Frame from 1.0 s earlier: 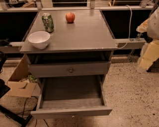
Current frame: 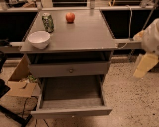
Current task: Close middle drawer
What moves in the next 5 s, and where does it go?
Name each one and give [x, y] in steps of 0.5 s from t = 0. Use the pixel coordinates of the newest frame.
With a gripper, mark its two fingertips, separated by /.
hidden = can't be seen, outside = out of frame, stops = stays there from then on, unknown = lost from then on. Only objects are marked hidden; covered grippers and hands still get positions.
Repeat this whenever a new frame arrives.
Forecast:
robot gripper: [134, 38]/[136, 78] [125, 57]/[123, 94] [117, 79]/[111, 112] [112, 88]/[106, 117] [110, 94]/[105, 117] [107, 103]/[103, 119] [103, 110]/[101, 121] [99, 118]/[98, 122] [91, 120]/[91, 122] [88, 119]/[88, 120] [85, 117]/[85, 119]

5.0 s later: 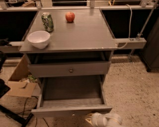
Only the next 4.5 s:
gray wooden drawer: [72, 95] [72, 91] [72, 88] [72, 84] [72, 78] [72, 77] [72, 76] [72, 76] [72, 74] [72, 74]
robot gripper: [85, 117]/[85, 119] [84, 115]/[84, 116] [83, 108]/[83, 109] [82, 99]/[82, 101] [82, 96]/[82, 97] [81, 88]/[81, 89] [79, 88]/[79, 89] [80, 86]/[79, 92] [81, 82]/[78, 99] [81, 83]/[78, 94]

